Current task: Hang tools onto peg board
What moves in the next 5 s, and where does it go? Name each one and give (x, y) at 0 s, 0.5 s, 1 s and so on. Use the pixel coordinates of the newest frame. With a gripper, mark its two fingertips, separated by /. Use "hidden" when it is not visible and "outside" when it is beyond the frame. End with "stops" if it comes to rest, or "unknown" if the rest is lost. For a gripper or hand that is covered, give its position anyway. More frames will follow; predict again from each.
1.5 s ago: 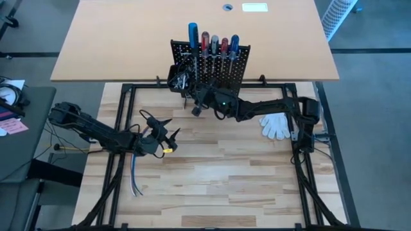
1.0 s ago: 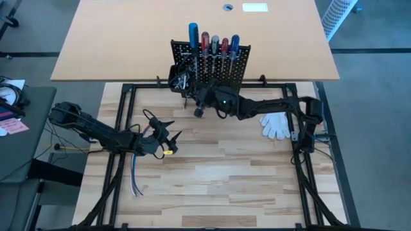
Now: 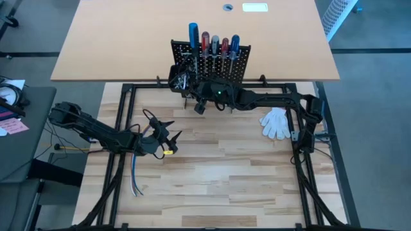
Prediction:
black-handled screwdriver: (190, 87) (190, 87) (191, 87) (191, 87) (191, 87) (191, 87) (192, 96) (193, 101) (194, 101) (196, 100) (197, 99)
robot's left gripper: (175, 122)/(182, 131) (175, 122)/(182, 131) (175, 122)/(182, 131) (181, 119)/(186, 128) (185, 104)/(191, 112) (188, 101)/(194, 108) (188, 102)/(194, 109) (182, 111)/(187, 118) (187, 116)/(192, 124) (203, 104)/(206, 111) (205, 101)/(209, 108)
robot's right gripper: (190, 92)/(193, 86) (191, 95)/(194, 89) (193, 92)/(196, 87) (192, 91)/(195, 85) (191, 92)/(194, 87) (190, 92)/(193, 86) (194, 97)/(196, 91) (202, 108)/(203, 102) (217, 143)/(217, 137) (230, 159)/(230, 153) (231, 160)/(231, 154)

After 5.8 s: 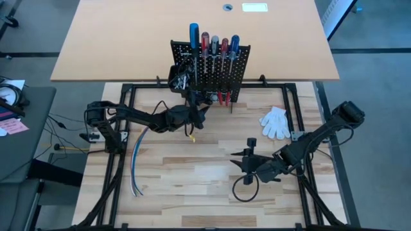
black-handled screwdriver: (199, 98) (199, 97) (198, 97) (201, 103) (203, 110) (202, 116) (200, 118) (201, 118) (202, 109) (196, 98) (192, 98)
robot's left gripper: (208, 101)/(209, 108) (206, 98)/(208, 103) (207, 100)/(208, 103) (209, 108)/(210, 111) (210, 115)/(211, 118) (210, 122)/(211, 125) (208, 123)/(209, 126) (207, 125)/(208, 128) (186, 135)/(190, 141) (177, 148)/(181, 155) (177, 148)/(181, 155)
robot's right gripper: (231, 160)/(231, 154) (230, 160)/(231, 154) (230, 160)/(231, 154) (226, 146)/(228, 137) (221, 128)/(225, 117) (214, 128)/(219, 117) (208, 128)/(212, 120) (209, 126)/(211, 121) (208, 112)/(210, 107) (202, 104)/(205, 100) (199, 105)/(201, 100)

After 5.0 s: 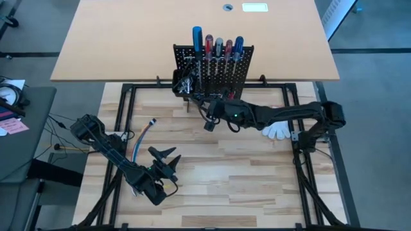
black-handled screwdriver: (192, 98) (193, 97) (194, 95) (194, 92) (195, 90) (196, 89) (195, 89) (195, 92) (195, 99) stops
robot's right gripper: (199, 105)/(201, 100) (202, 104)/(204, 100) (202, 101)/(204, 96) (202, 98)/(204, 93) (203, 98)/(205, 93) (203, 96)/(205, 91) (201, 96)/(203, 90) (201, 98)/(203, 92) (201, 112)/(204, 106) (203, 120)/(208, 112) (196, 107)/(203, 100)

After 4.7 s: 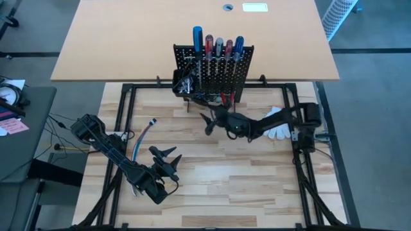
black-handled screwdriver: (195, 99) (195, 99) (195, 98) (194, 95) (194, 92) (194, 89) (194, 87) (193, 86) (193, 86) (193, 85) (193, 91)
robot's right gripper: (200, 113)/(206, 106) (197, 104)/(203, 98) (197, 103)/(200, 100) (197, 98)/(200, 93) (196, 95)/(199, 91) (196, 96)/(198, 91) (197, 96)/(200, 91) (197, 94)/(199, 89) stops

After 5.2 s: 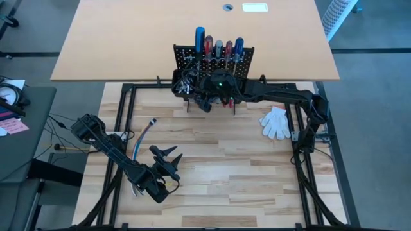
black-handled screwdriver: (193, 94) (175, 102) (187, 106) (198, 109) (191, 111) (185, 111) stops
robot's left gripper: (177, 147)/(182, 154) (177, 147)/(182, 154) (163, 136)/(170, 142) (160, 123)/(169, 129) (179, 140)/(182, 147) (170, 144)/(175, 152) (166, 148)/(172, 157) stops
robot's right gripper: (196, 92)/(198, 86) (204, 106)/(206, 97) (226, 137)/(227, 129) (232, 153)/(233, 146) (213, 153)/(213, 144) (188, 136)/(189, 126) (188, 119)/(189, 112) (186, 118)/(186, 116) (186, 125)/(186, 116) (184, 125)/(183, 118) (184, 122)/(183, 115)

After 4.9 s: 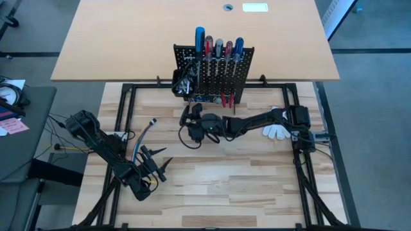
black-handled screwdriver: (186, 112) (184, 110) (182, 109) (183, 109) (187, 111) (184, 112) (189, 100) (190, 99) (202, 105) (208, 98) (204, 93)
robot's right gripper: (184, 122)/(183, 115) (182, 115)/(182, 113) (179, 119)/(179, 112) (183, 123)/(180, 111) (180, 120)/(178, 110) (180, 118)/(180, 113) (181, 101)/(183, 95) (181, 102)/(183, 97) (184, 115)/(186, 109) (211, 100)/(214, 96) (199, 94)/(202, 90)

